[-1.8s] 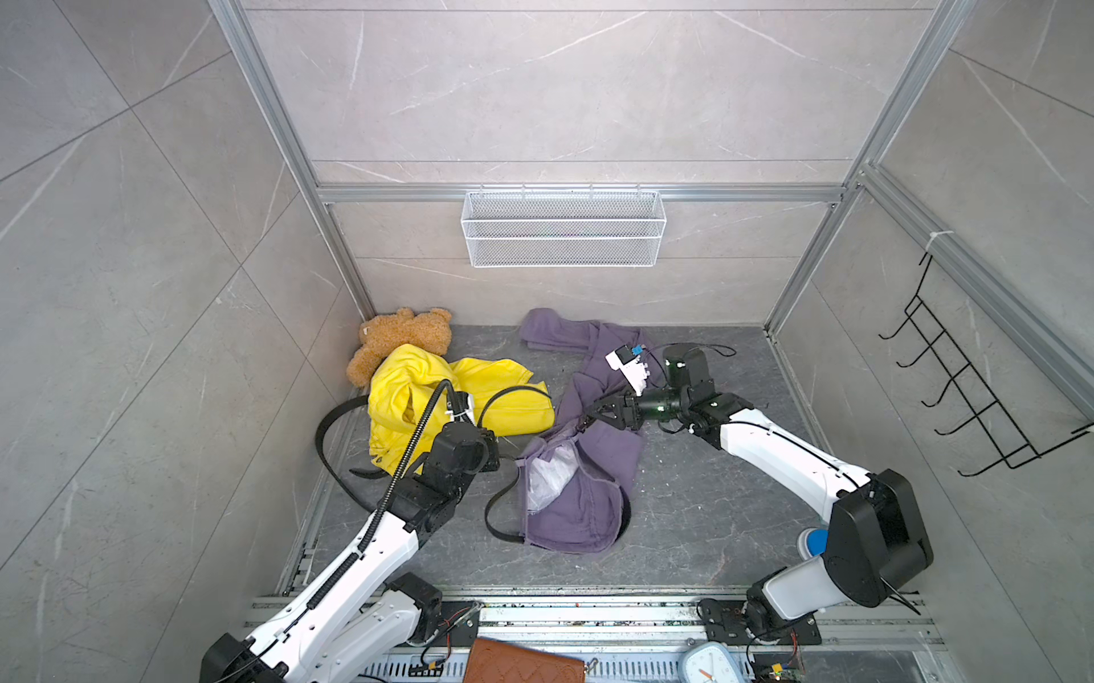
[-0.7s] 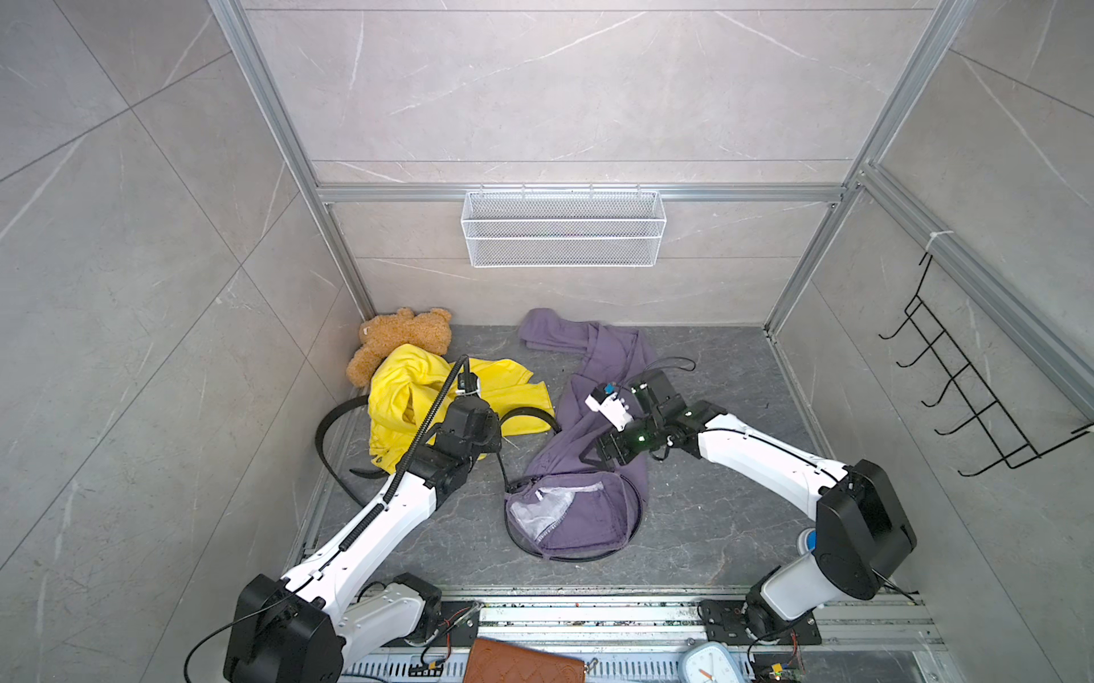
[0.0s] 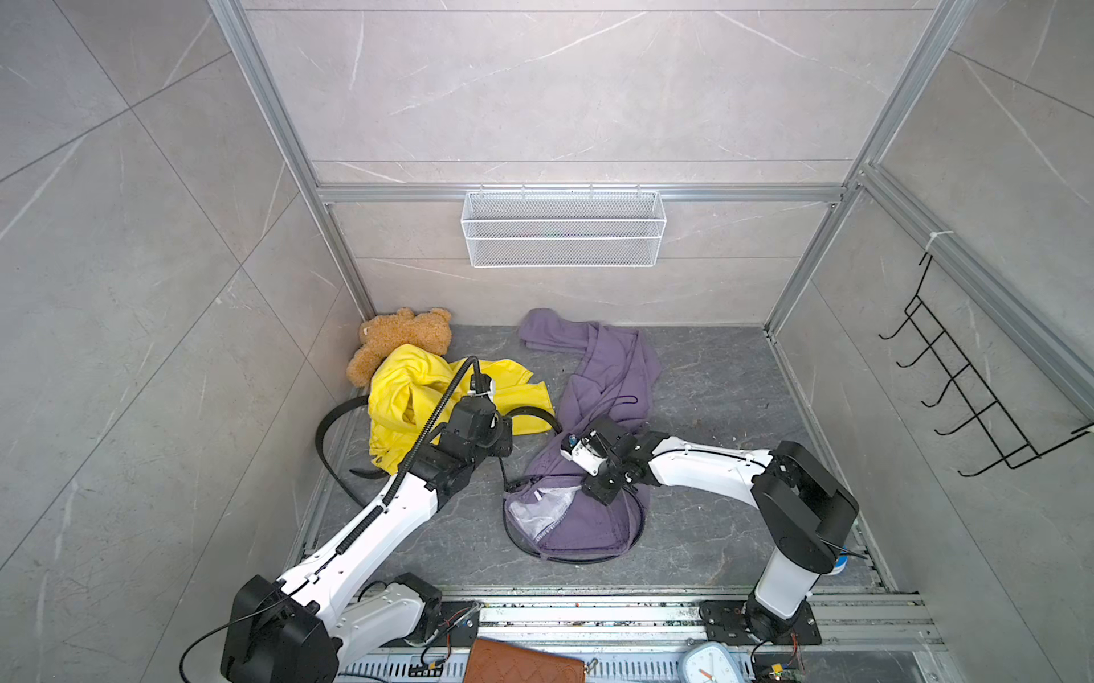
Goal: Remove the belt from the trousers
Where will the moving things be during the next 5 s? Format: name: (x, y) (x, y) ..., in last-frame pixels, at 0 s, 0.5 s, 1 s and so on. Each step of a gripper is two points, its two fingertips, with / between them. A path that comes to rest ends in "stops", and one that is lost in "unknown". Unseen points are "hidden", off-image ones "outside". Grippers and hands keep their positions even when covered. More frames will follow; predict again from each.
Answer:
black belt: (564, 490) (573, 490) (583, 488) (590, 482) (593, 482) (597, 482) (595, 476) (598, 473) (596, 476) (595, 497) (595, 502)
purple trousers: (591, 439) (598, 435) (602, 427) (605, 425) (605, 425) (607, 425) (603, 420) (603, 417) (603, 420) (603, 429) (603, 434)
robot's left gripper: (487, 423)/(510, 423) (521, 404)/(546, 411) (552, 416)/(576, 431) (554, 436)/(570, 446) (561, 437)/(575, 446) (572, 438)/(584, 447) (568, 431)/(576, 436) (574, 424)/(574, 425) (559, 421)/(572, 429) (568, 453)/(582, 463) (577, 460)/(592, 471)
robot's right gripper: (585, 493)/(595, 479) (596, 440)/(598, 438) (600, 412)/(602, 409) (609, 404)/(611, 401) (608, 403)/(610, 400) (607, 403)/(609, 401) (606, 406)/(608, 403) (605, 408)/(607, 405) (603, 411)/(604, 408) (612, 451)/(614, 450) (624, 468)/(628, 467)

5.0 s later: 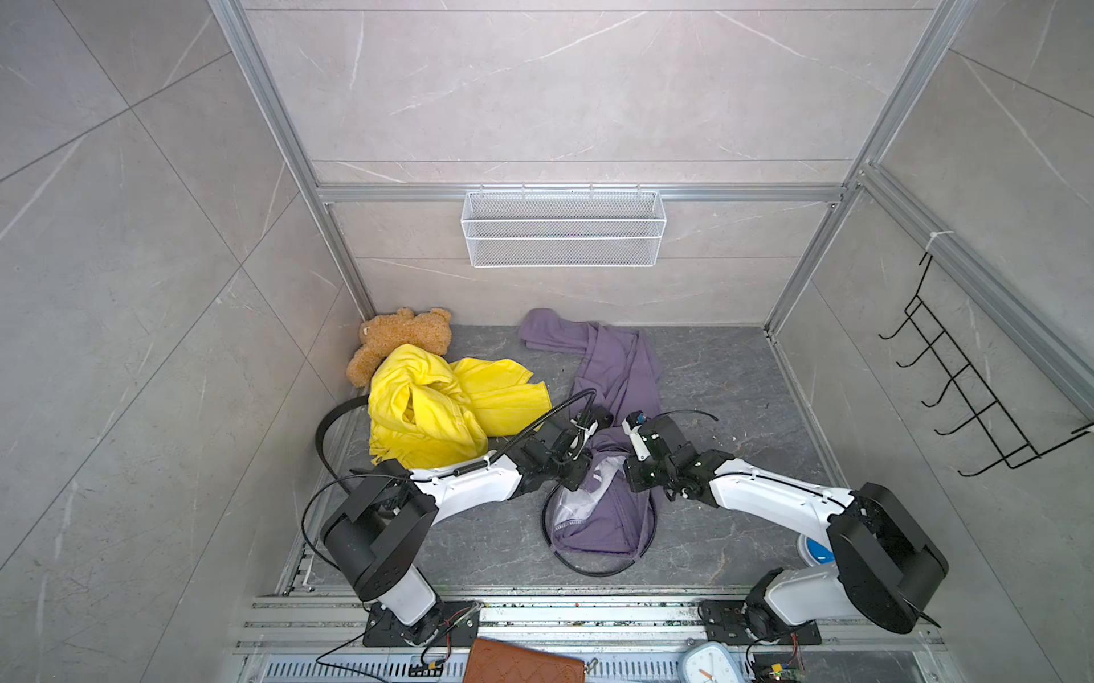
black belt: (595, 502) (597, 500) (584, 478) (569, 446) (565, 438) (572, 459) (574, 471) (574, 478) stops
purple trousers: (603, 434) (603, 434) (599, 429) (595, 410) (595, 400) (598, 412) (600, 416) (601, 418) stops
robot's left gripper: (577, 460)/(592, 471) (592, 469)/(597, 473) (572, 457)/(577, 461) (536, 440)/(543, 443) (523, 443)/(529, 444) (503, 475)/(526, 477) (495, 479)/(519, 480) (489, 511)/(516, 506) (512, 479)/(539, 477) (501, 479)/(529, 477) (522, 463)/(548, 463)
robot's right gripper: (624, 468)/(628, 467) (612, 469)/(627, 463) (614, 458)/(637, 449) (630, 430)/(650, 425) (644, 421)/(662, 417) (641, 431)/(660, 425) (641, 430)/(661, 424) (627, 437)/(652, 423) (595, 451)/(605, 411) (586, 444)/(586, 435) (576, 436)/(576, 433)

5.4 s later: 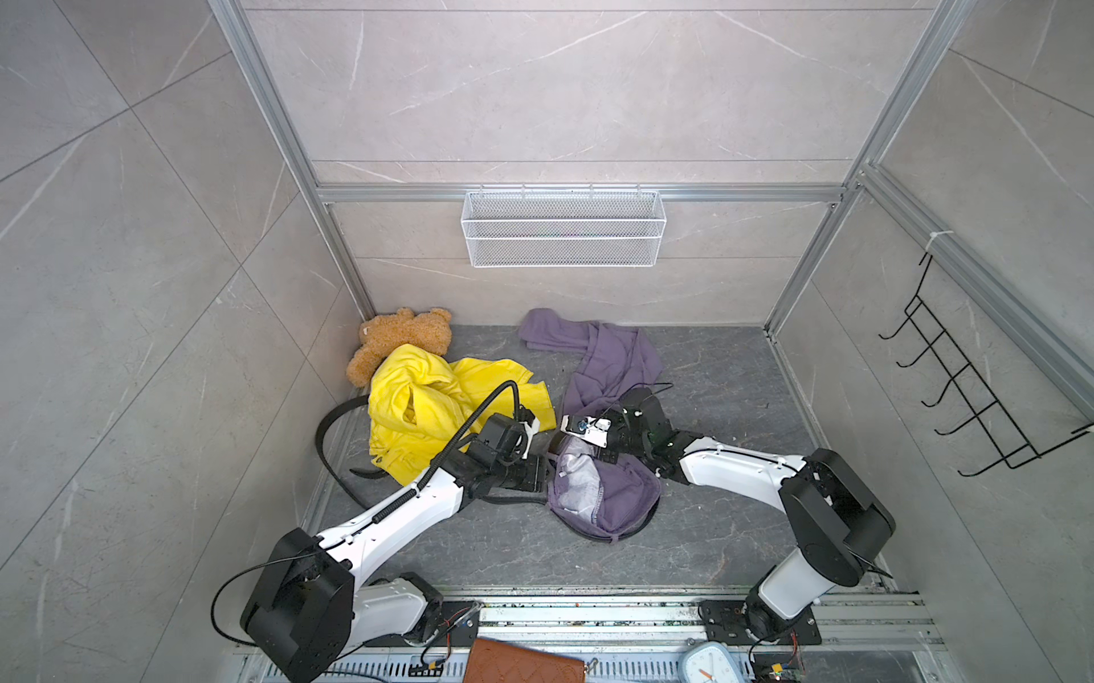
black belt: (579, 487) (582, 487) (586, 487) (589, 487) (589, 487) (590, 486) (588, 480) (581, 475) (574, 441) (555, 409) (546, 413)
purple trousers: (603, 425) (603, 425) (603, 425) (604, 426) (605, 427) (606, 427) (604, 426) (599, 424) (606, 406) (620, 388) (630, 391)
robot's left gripper: (535, 473)/(554, 475) (533, 476)/(553, 479) (539, 474)/(561, 477) (538, 468)/(556, 471) (519, 462)/(548, 468) (532, 454)/(558, 467) (548, 444)/(561, 451) (543, 444)/(548, 447) (499, 427)/(505, 429) (406, 434)/(413, 432) (424, 459)/(443, 456)
robot's right gripper: (573, 433)/(573, 430) (573, 433)/(574, 430) (574, 433)/(574, 430) (575, 437)/(575, 434) (580, 452)/(581, 449) (584, 453)/(585, 450) (586, 467)/(586, 465) (586, 469)/(594, 445) (625, 412)/(646, 397) (671, 401)/(695, 389) (680, 397)/(698, 389)

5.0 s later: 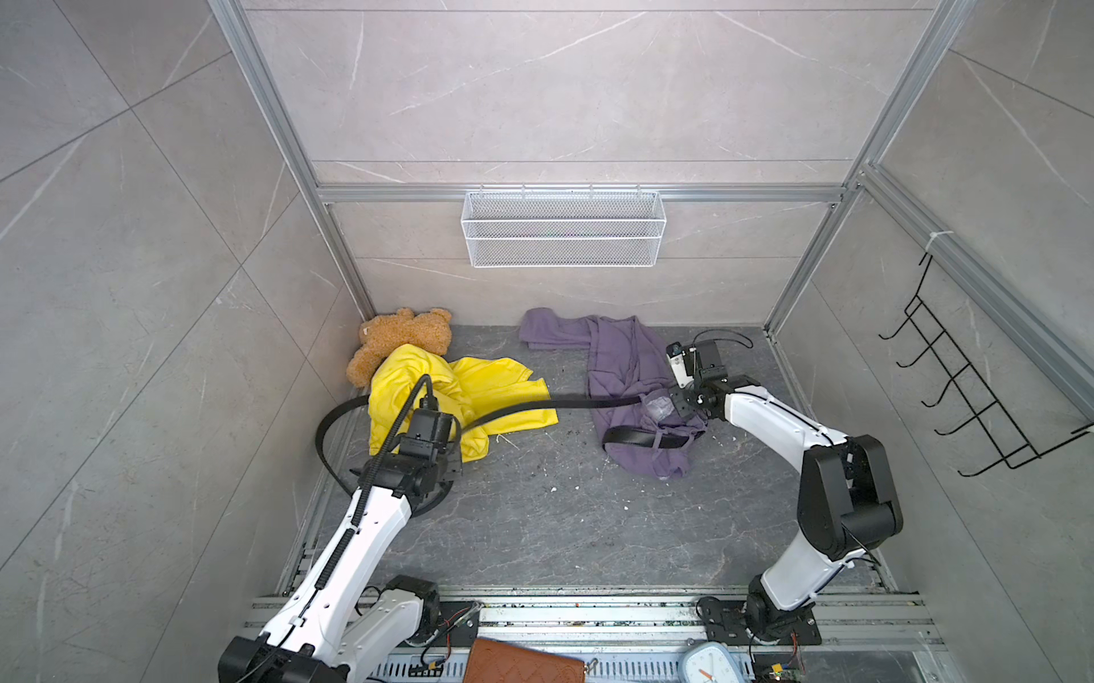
black belt: (545, 413) (557, 422) (560, 421) (561, 420) (559, 423) (547, 427) (515, 407) (497, 389) (495, 367) (491, 357) (489, 352)
robot's left gripper: (426, 460)/(451, 457) (523, 400)/(562, 419) (609, 390)/(629, 412) (620, 403)/(632, 419) (623, 408)/(624, 409) (606, 403)/(606, 404) (503, 358)/(504, 359) (471, 348)/(472, 348) (466, 331)/(467, 332) (442, 316)/(443, 317) (422, 304)/(424, 305)
robot's right gripper: (678, 396)/(696, 388) (666, 398)/(686, 388) (666, 405)/(688, 395) (666, 406)/(689, 396) (665, 406)/(688, 396) (668, 418)/(697, 406) (694, 415)/(726, 405) (712, 415)/(745, 407) (717, 420)/(750, 413) stops

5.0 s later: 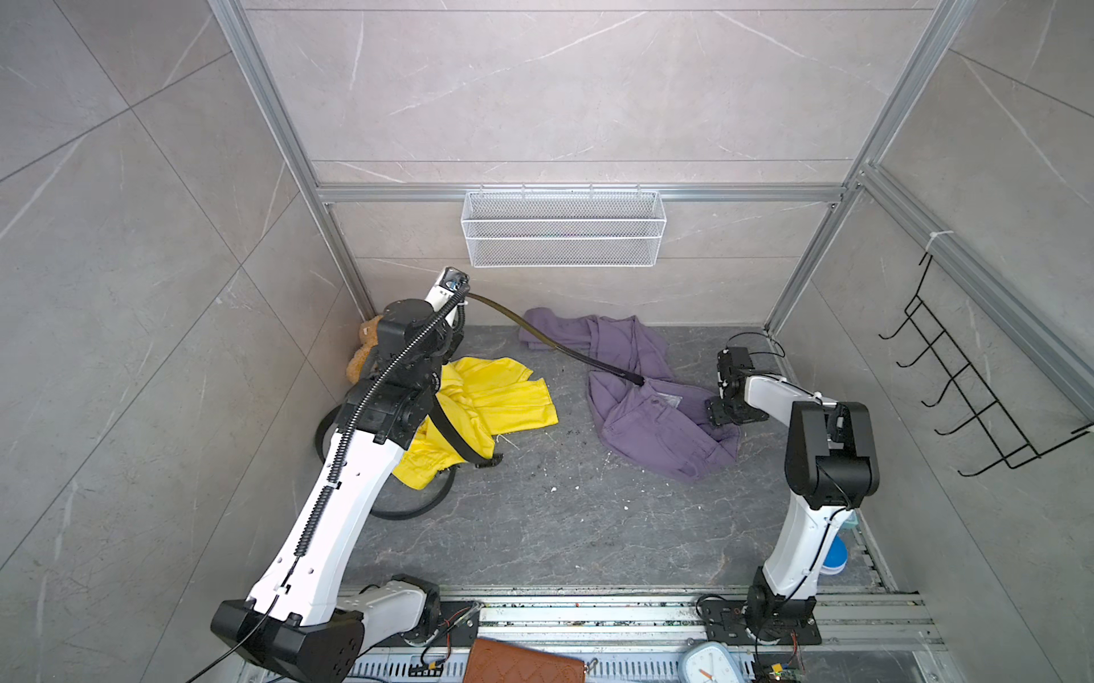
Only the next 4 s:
black belt: (487, 350) (510, 381) (533, 412) (556, 442) stops
robot's left gripper: (426, 305)/(428, 306) (418, 306)/(419, 306) (536, 325)/(537, 325) (533, 357)/(563, 366) (449, 399)/(489, 402) (417, 417)/(458, 416) (417, 420)/(457, 420) (418, 430)/(456, 428) (417, 430)/(456, 428)
robot's right gripper: (720, 422)/(753, 416) (719, 422)/(752, 415) (691, 401)/(725, 395) (676, 398)/(710, 394) (683, 407)/(720, 402) (683, 429)/(721, 425) (682, 424)/(719, 418) (680, 425)/(718, 418) (687, 420)/(727, 417)

